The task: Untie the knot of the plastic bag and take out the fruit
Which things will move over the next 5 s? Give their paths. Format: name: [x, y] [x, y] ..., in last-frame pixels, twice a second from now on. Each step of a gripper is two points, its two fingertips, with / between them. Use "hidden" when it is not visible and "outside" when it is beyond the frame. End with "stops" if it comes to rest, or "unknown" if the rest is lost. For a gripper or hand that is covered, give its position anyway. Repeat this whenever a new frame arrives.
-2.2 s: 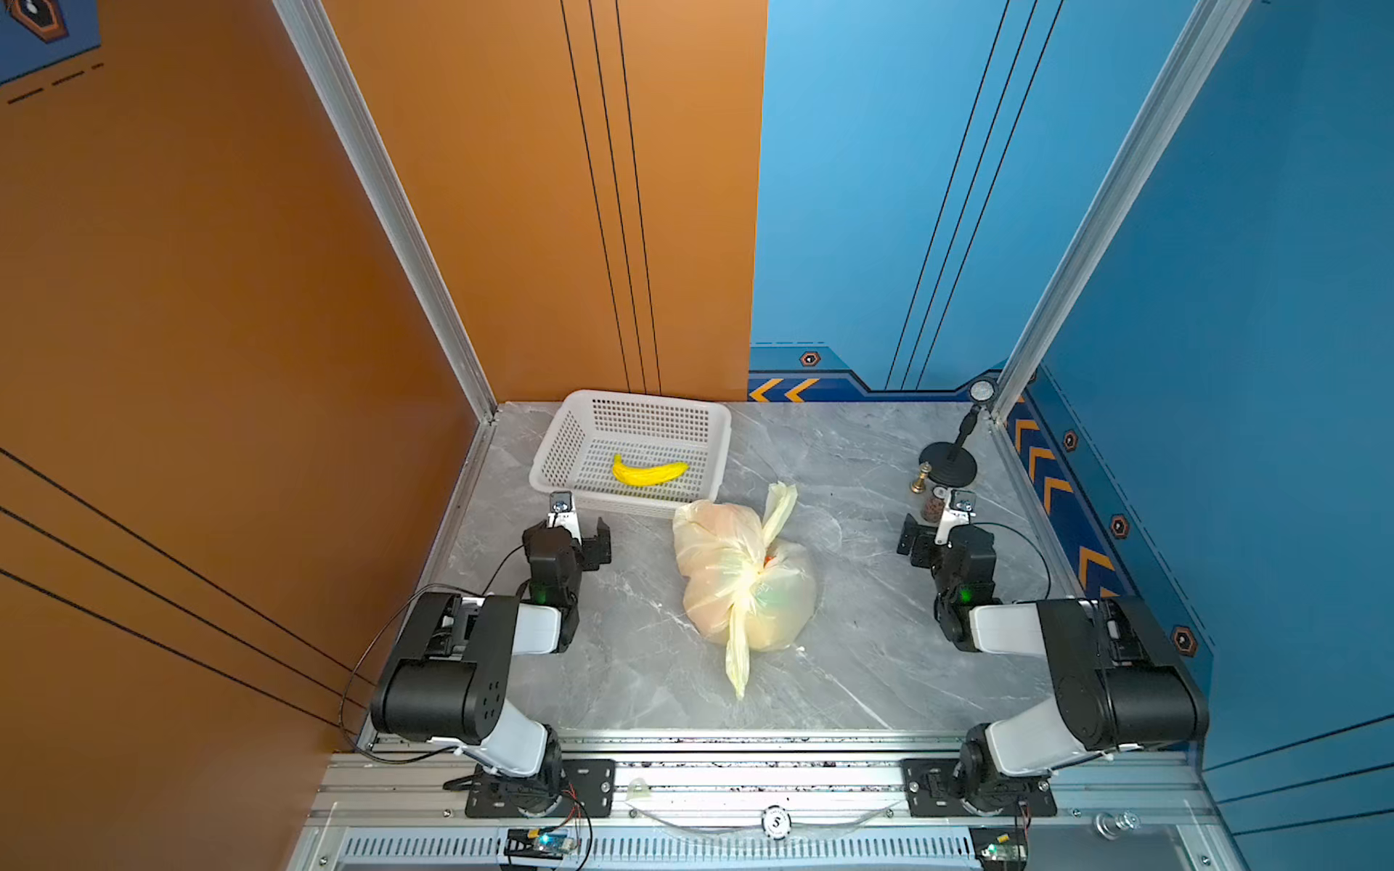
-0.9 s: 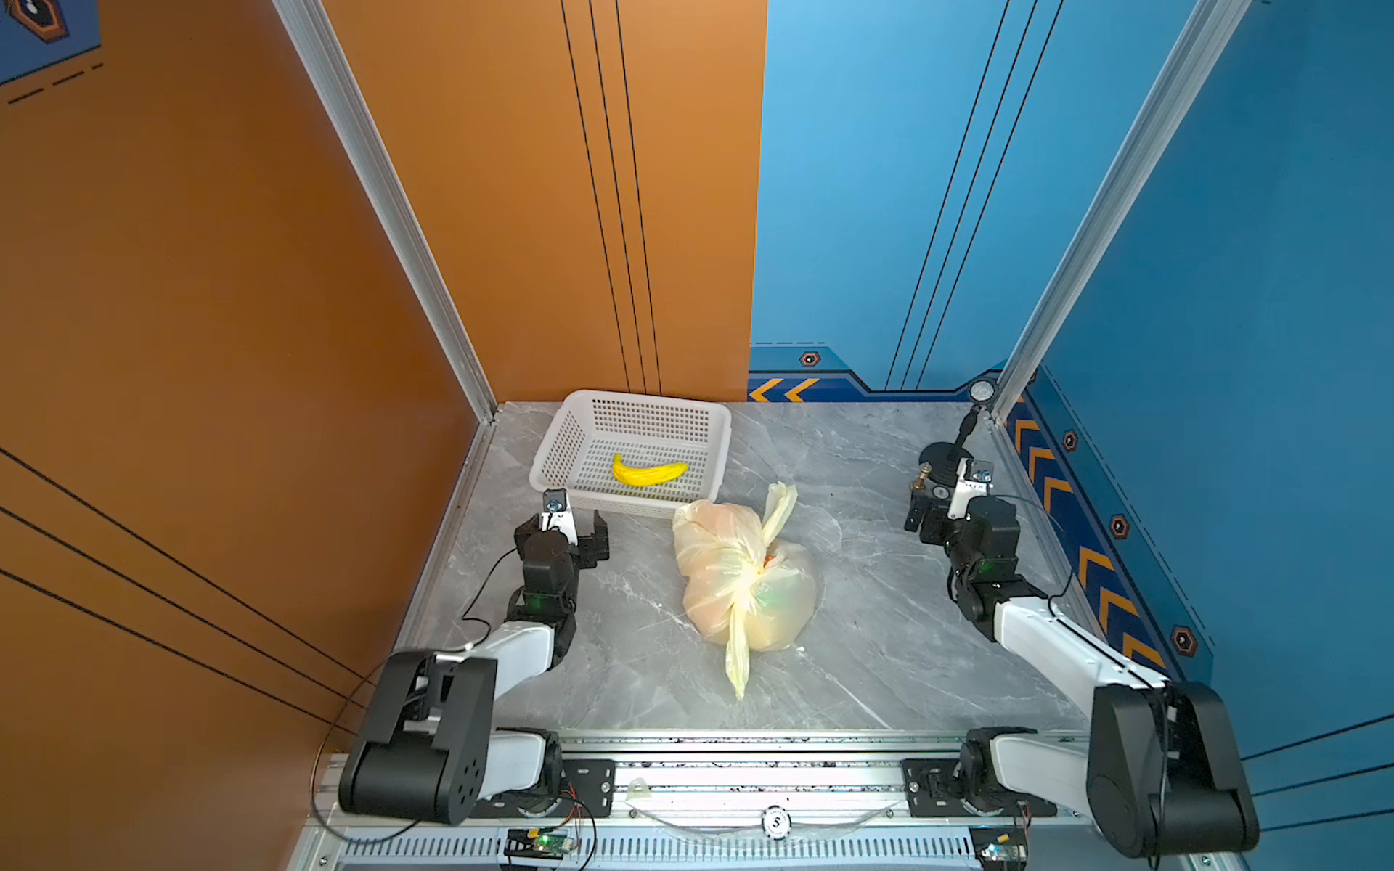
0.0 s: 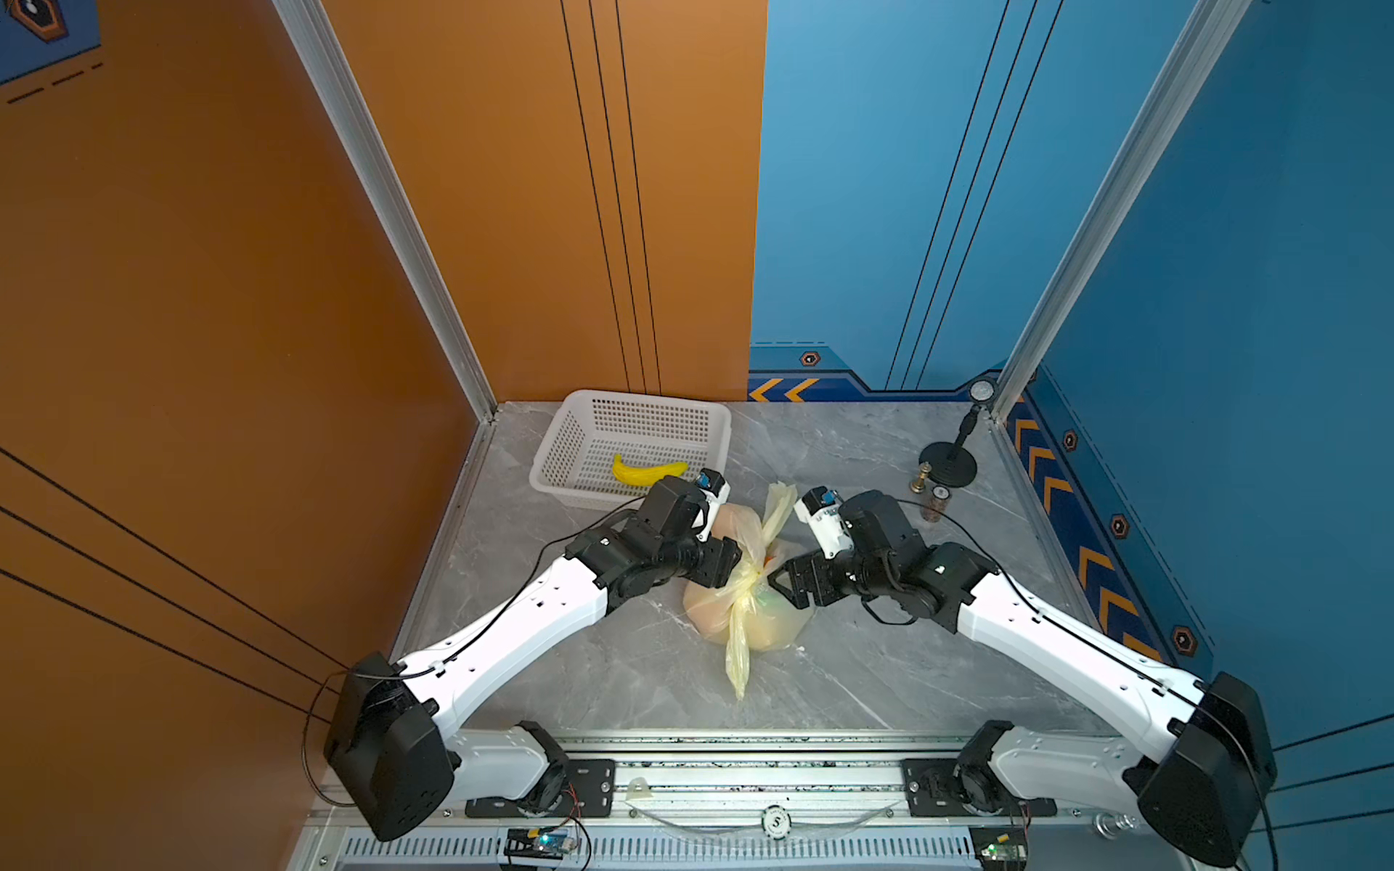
robot's left gripper: [705, 541]/[739, 555] [725, 569]/[747, 578] [730, 567]/[731, 567] [695, 557]/[696, 558] [670, 553]/[690, 556] [711, 537]/[741, 562] [709, 533]/[748, 570] [726, 531]/[752, 569] [735, 547]/[745, 560] [691, 506]/[696, 508] [659, 496]/[677, 495]
robot's right gripper: [770, 580]/[809, 565] [751, 603]/[774, 593] [763, 596]/[764, 596] [797, 582]/[799, 582] [807, 586]/[826, 581] [771, 586]/[795, 572] [775, 593]/[776, 592] [776, 590]/[777, 589] [776, 591]/[777, 591] [791, 605]/[792, 604] [775, 647]/[780, 640]

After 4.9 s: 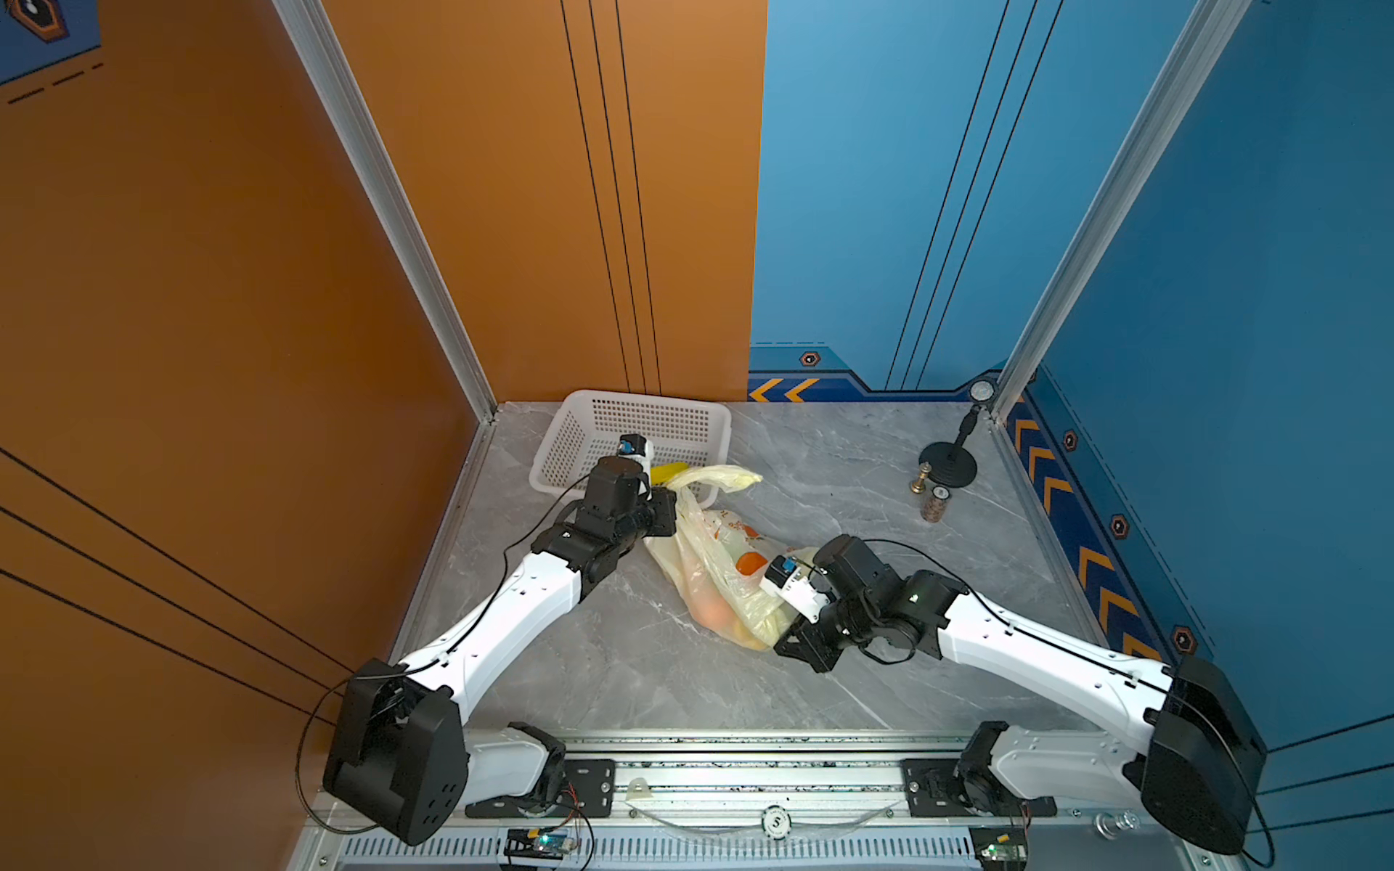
pale yellow plastic bag: [730, 566] [737, 568] [737, 567] [737, 568] [738, 566] [728, 567] [719, 578] [709, 581] [703, 581] [700, 581] [697, 571]
robot's left gripper: [662, 496]/[675, 496] [649, 521]/[673, 518] [660, 566]/[689, 557] [677, 551]/[701, 541] [688, 552]/[690, 551] [635, 558]/[636, 558] [585, 574]/[610, 562] [619, 497]/[659, 504] [676, 535]/[714, 561] [680, 536]/[681, 537] [659, 493]/[660, 493]
robot's right gripper: [776, 651]/[780, 647] [779, 582]/[795, 568] [727, 553]/[749, 539] [710, 567]/[719, 562] [712, 566]/[713, 566] [775, 525]/[776, 525] [838, 515]/[845, 515] [803, 514]/[833, 507] [772, 542]/[805, 528] [734, 566]/[773, 536] [706, 589]/[737, 556]

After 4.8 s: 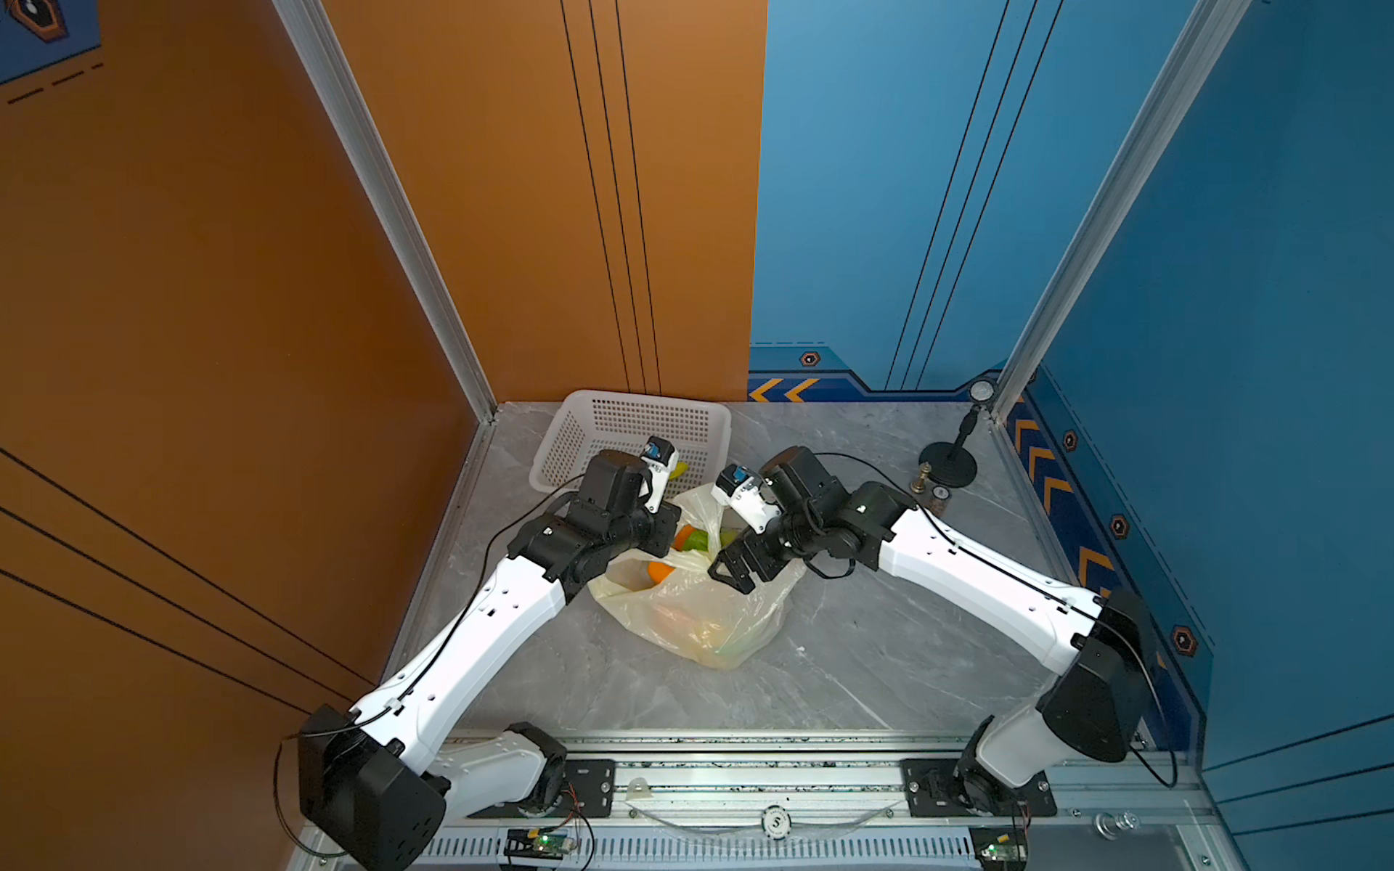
pale yellow plastic bag: [699, 581] [695, 555] [699, 560] [703, 565] [713, 576] [730, 597] [733, 596] [732, 588] stops
green apple: [695, 547] [697, 553] [695, 555] [694, 556] [698, 561] [710, 569] [712, 569] [710, 566] hidden hidden [721, 575]
orange: hidden [714, 586] hidden hidden hidden [738, 599] hidden hidden [738, 599] stops
robot's left gripper: [669, 510]/[670, 510] [649, 465]/[651, 465] [646, 445]/[655, 446] [627, 467]/[656, 469] [657, 554]/[678, 553] [637, 614]/[663, 610] [655, 573]/[682, 570] [651, 552]/[677, 546] [650, 546]/[678, 540] [651, 547]/[681, 541] [657, 536]/[687, 531]
robot's right gripper: [712, 573]/[749, 538] [723, 634]/[738, 614] [744, 719]/[759, 684] [702, 614]/[729, 585] [681, 601]/[708, 582] [768, 605]/[802, 588] [732, 605]/[766, 581] [703, 601]/[735, 581] [694, 565]/[735, 547] [700, 566]/[730, 554] [706, 580]/[735, 566]

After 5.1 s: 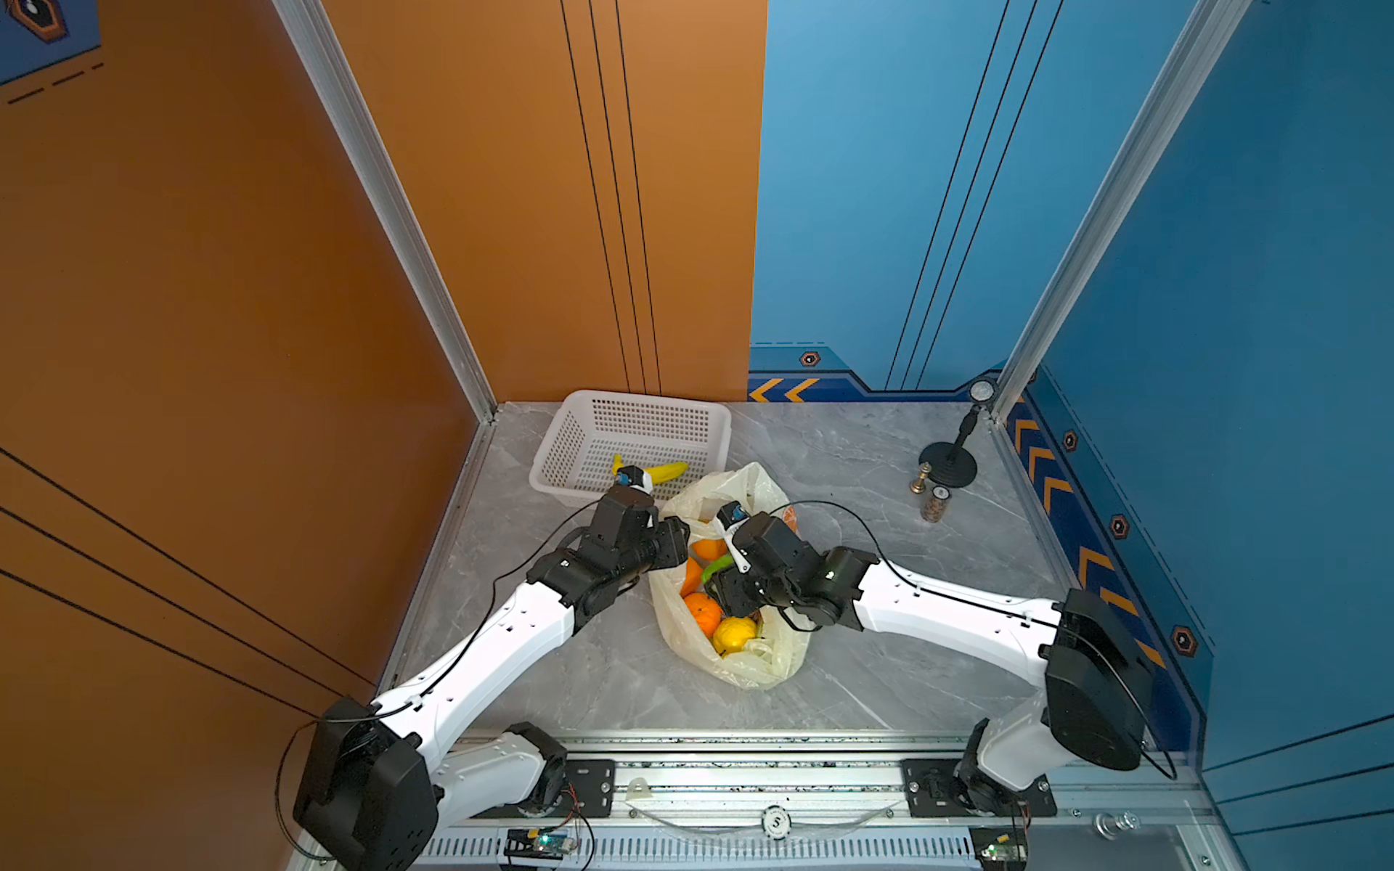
green apple: [721, 575] [746, 544] [764, 515] [757, 527] [739, 502] hidden hidden hidden hidden [601, 442] hidden
robot's left gripper: [658, 534]/[688, 529] [673, 525]/[710, 532] [740, 518]/[772, 572] [748, 506]/[777, 551] [747, 503]/[773, 537] [637, 425]/[674, 431] [585, 442]/[616, 435] [587, 452]/[615, 446] [583, 444]/[622, 435] [581, 407]/[625, 396] [634, 470]/[678, 465]
robot's right gripper: [709, 586]/[738, 571] [732, 555]/[761, 543] [749, 515]/[772, 515] [738, 528]/[758, 528] [738, 524]/[763, 524] [754, 495]/[783, 494] [728, 517]/[764, 508] [722, 524]/[760, 513] [724, 520]/[763, 511] [728, 524]/[765, 515] [722, 558]/[753, 545]

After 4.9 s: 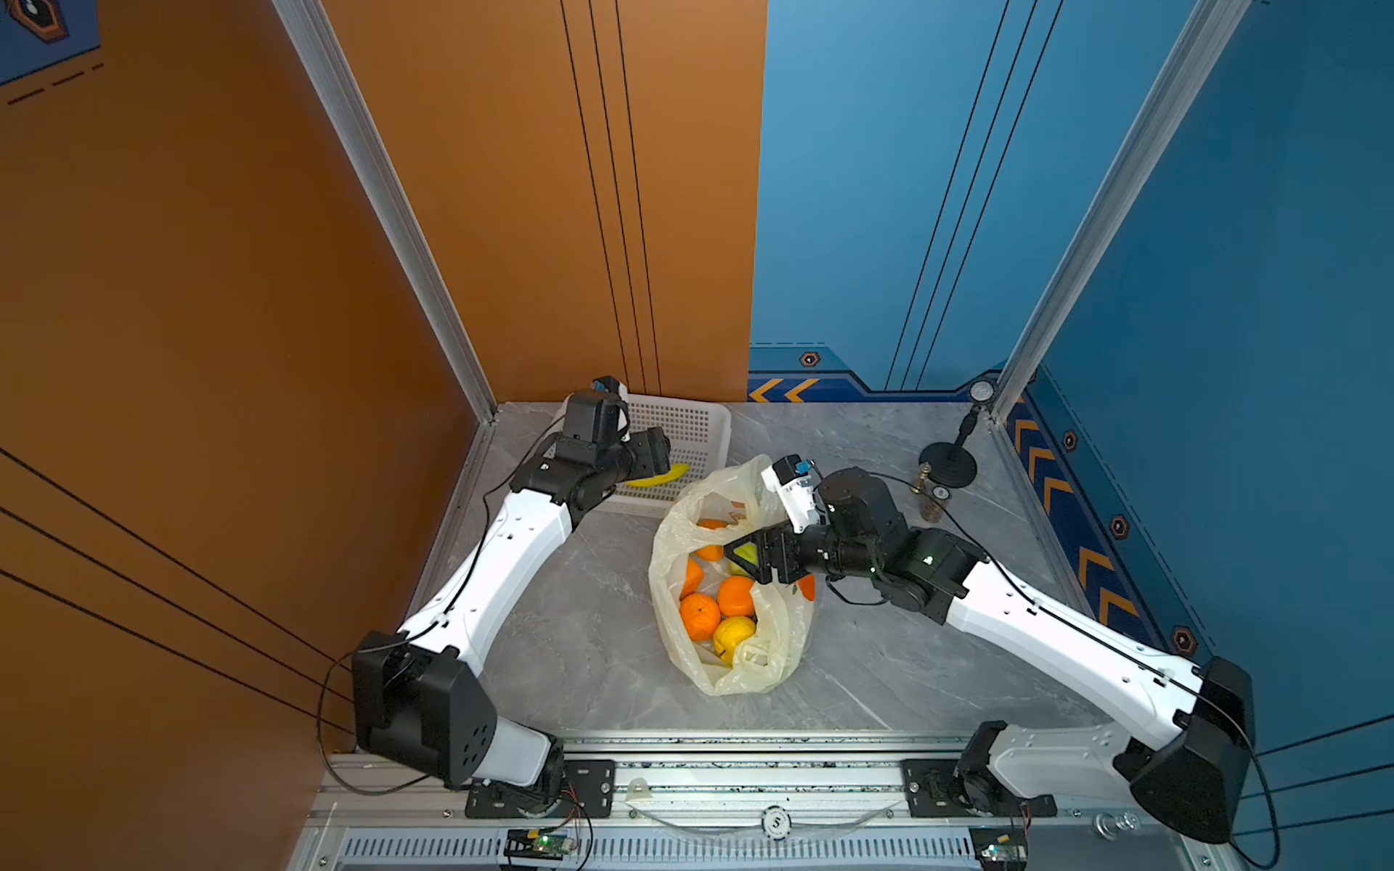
orange: [736, 597] [736, 597] [739, 595] [743, 592] hidden hidden hidden [739, 590] [744, 577] [759, 523] [757, 512]
robot's left gripper: [624, 450]/[668, 442] [640, 562]/[685, 562] [653, 635]/[692, 638] [662, 629]/[702, 633] [668, 623]/[707, 626] [666, 625]/[706, 628] [641, 597]/[694, 602] [649, 548]/[700, 553] [655, 536]/[702, 539] [683, 513]/[725, 541] [733, 497]/[767, 557]
robot's right gripper: [726, 550]/[759, 538] [710, 601]/[738, 586] [756, 616]/[785, 598] [733, 613]/[765, 591] [726, 611]/[762, 588] [726, 599]/[754, 583] [729, 594]/[751, 582] [730, 607]/[752, 594] [729, 597]/[750, 583] [748, 527]/[767, 522] [738, 517]/[754, 514]

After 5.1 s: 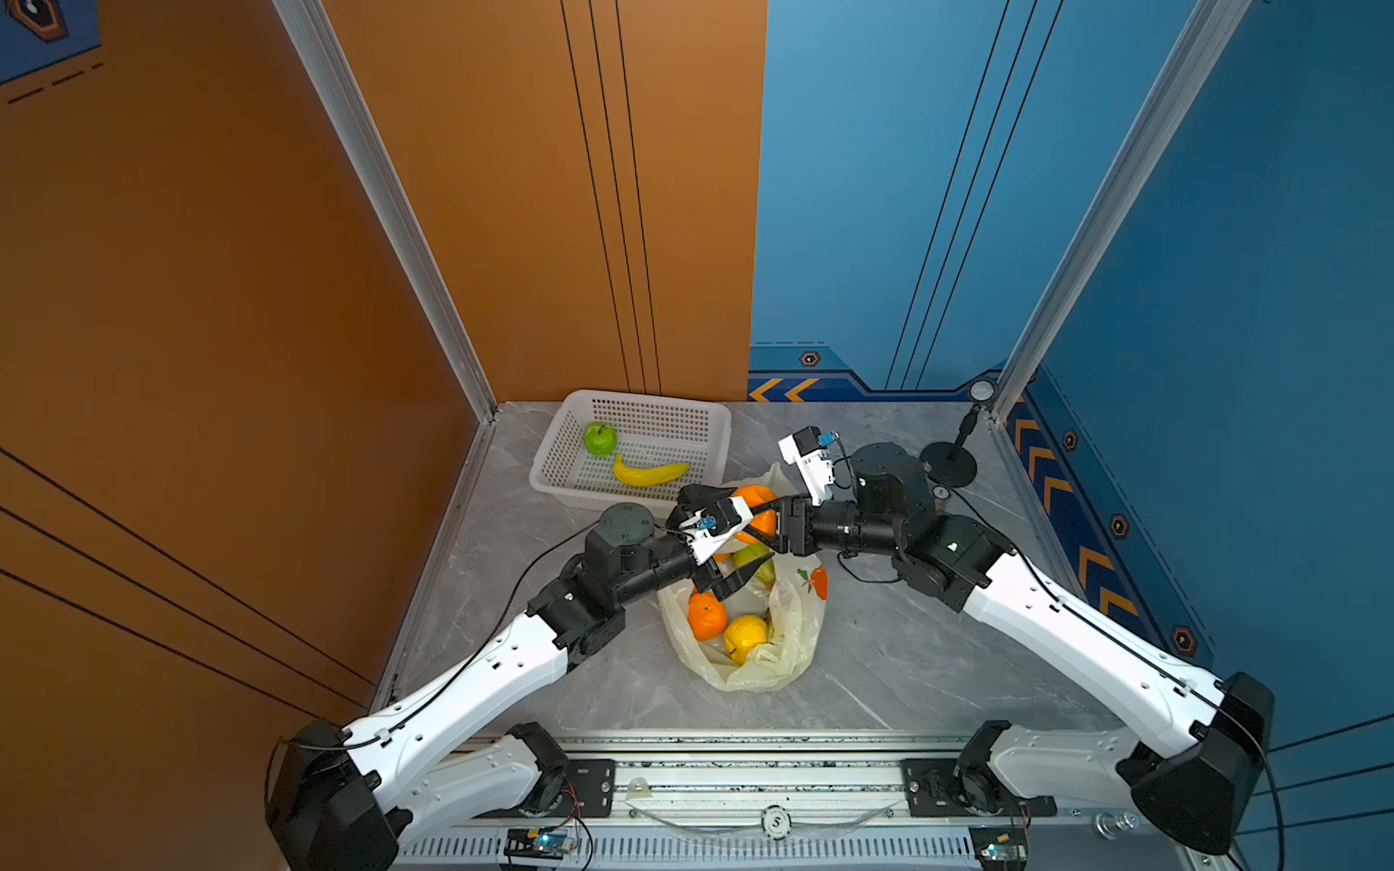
orange: [756, 512] [752, 512] [680, 449] [613, 435] hidden [590, 469] [590, 473] [590, 473] [590, 473] hidden hidden
robot's left gripper: [738, 493]/[771, 554] [747, 492]/[771, 531] [667, 438]/[699, 458] [595, 428]/[627, 428] [574, 455]/[604, 451] [581, 474]/[609, 470] [569, 479]/[613, 473] [570, 440]/[619, 430] [649, 478]/[689, 486] [700, 522]/[723, 533] [695, 508]/[705, 510]
robot's right gripper: [737, 520]/[753, 516] [732, 523]/[750, 519] [711, 484]/[743, 482] [703, 471]/[744, 471] [709, 477]/[754, 475] [709, 478]/[756, 475] [708, 480]/[756, 475] [726, 496]/[773, 487] [724, 568]/[759, 551] [743, 591]/[775, 574] [752, 580]/[788, 562]

